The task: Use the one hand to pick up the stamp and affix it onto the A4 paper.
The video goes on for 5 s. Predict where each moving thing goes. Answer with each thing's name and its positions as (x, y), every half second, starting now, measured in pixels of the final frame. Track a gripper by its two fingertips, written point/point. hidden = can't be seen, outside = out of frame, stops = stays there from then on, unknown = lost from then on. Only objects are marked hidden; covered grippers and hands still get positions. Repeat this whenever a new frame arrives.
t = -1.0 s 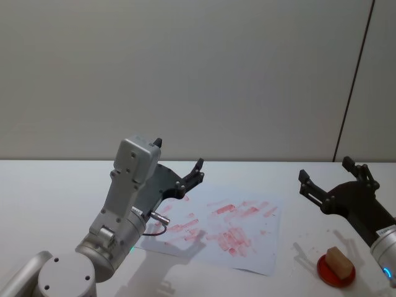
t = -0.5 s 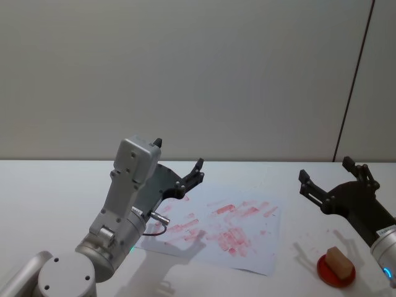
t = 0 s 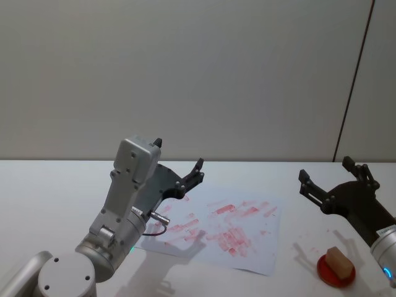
wooden block stamp: (339, 262) (339, 262) (339, 262) (339, 262) (339, 262) (339, 262) (339, 262) (338, 263) (336, 262) (324, 246) (288, 214)
robot's right gripper: (304, 174)/(345, 161) (315, 185)/(357, 173) (345, 232)/(387, 221) (344, 255)/(384, 241) (330, 262)/(367, 247) (314, 262)/(349, 245) (313, 267)/(346, 250) (319, 266)/(341, 254) (327, 264)/(335, 259) (322, 250)/(329, 246) (277, 204)/(285, 200)

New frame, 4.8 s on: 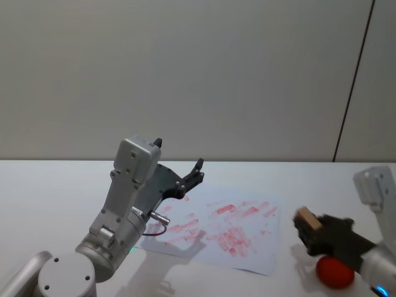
wooden block stamp: (308, 223) (259, 199) (245, 212) (237, 221) (242, 229) (247, 236) (248, 236) (260, 199) (286, 187) (322, 212) (347, 238)
robot's right gripper: (298, 221)/(306, 217) (250, 197)/(258, 193) (231, 211)/(238, 207) (230, 222)/(236, 217) (235, 229)/(242, 225) (241, 239)/(248, 235) (242, 238)/(249, 233) (239, 198)/(246, 194) (279, 183)/(287, 180) (317, 210)/(325, 206) (338, 236)/(346, 233)

